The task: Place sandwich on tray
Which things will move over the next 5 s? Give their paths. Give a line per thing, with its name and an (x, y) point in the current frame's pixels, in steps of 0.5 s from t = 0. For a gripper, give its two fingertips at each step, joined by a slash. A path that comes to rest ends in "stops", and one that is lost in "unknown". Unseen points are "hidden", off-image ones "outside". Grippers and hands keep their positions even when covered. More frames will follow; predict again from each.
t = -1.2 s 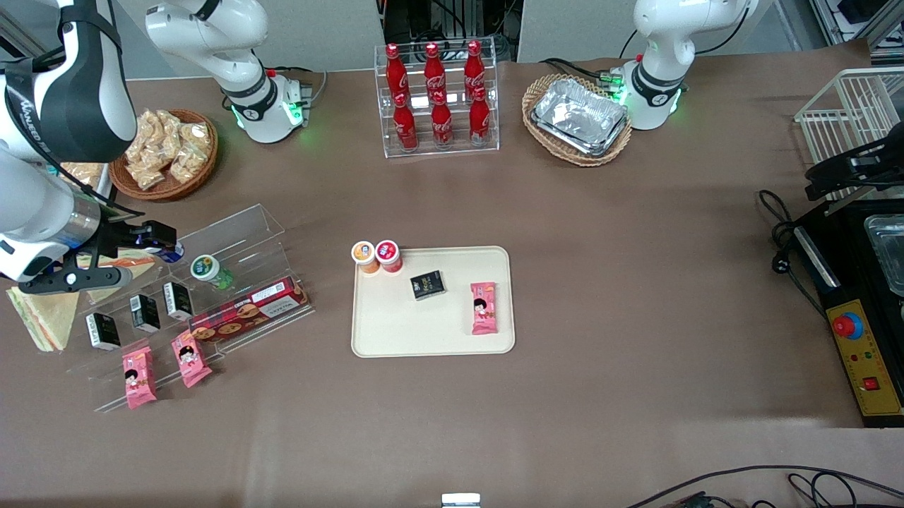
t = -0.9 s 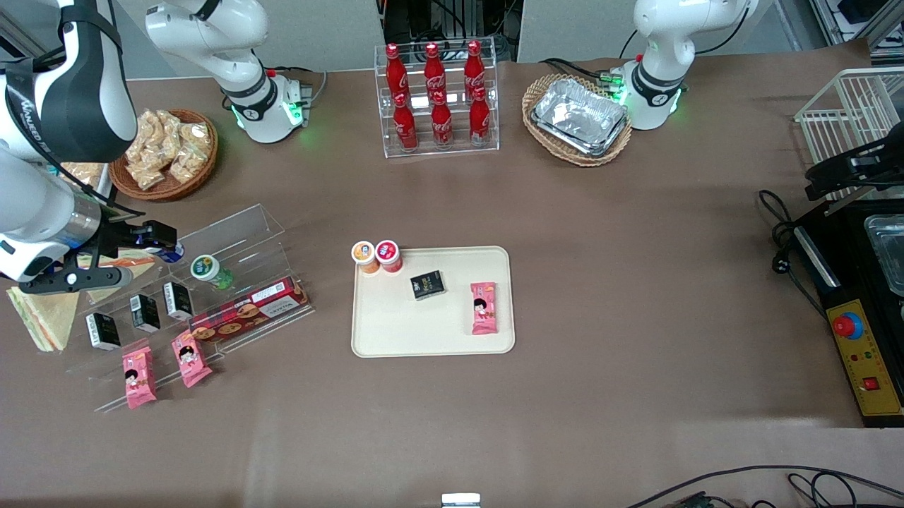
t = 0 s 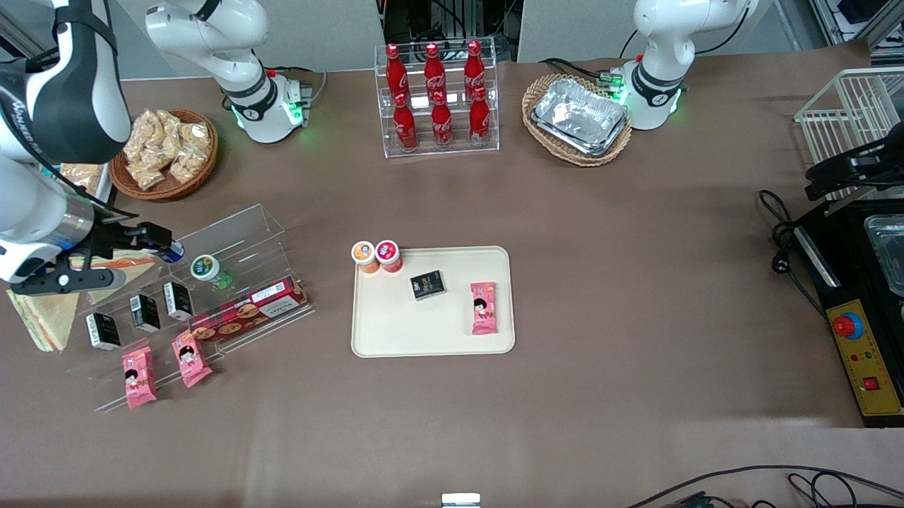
wrapped triangular sandwich: (47, 310) (47, 310) (47, 310) (47, 310) (47, 310) (47, 310) (47, 310) (47, 310) (50, 311) (55, 314) (63, 319)
robot gripper: (171, 243)/(114, 278) (125, 242)/(59, 274) (77, 237)/(11, 266) (58, 250)/(11, 271) (41, 263)/(13, 277) (24, 277)/(16, 282) (39, 282)/(31, 289) (54, 288)/(47, 295) (60, 292)/(54, 299) (65, 294)/(58, 303) (69, 295)/(60, 305)

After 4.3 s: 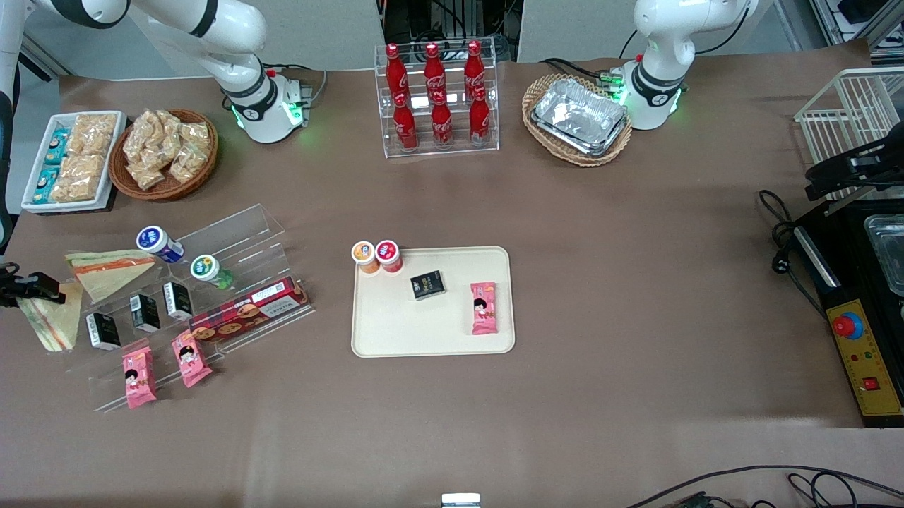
wrapped triangular sandwich: (52, 312) (61, 317) (69, 323) (195, 322) (313, 317) (373, 320) (404, 325) (416, 328) stops
robot gripper: (64, 294)/(58, 302) (68, 295)/(59, 304) (72, 296)/(61, 306) (189, 295)/(176, 313) (306, 302)/(296, 321) (372, 309)/(366, 328) (405, 314)/(403, 333) (417, 318)/(416, 337) (419, 320)/(418, 340) (347, 317)/(337, 345) (269, 314)/(249, 350)

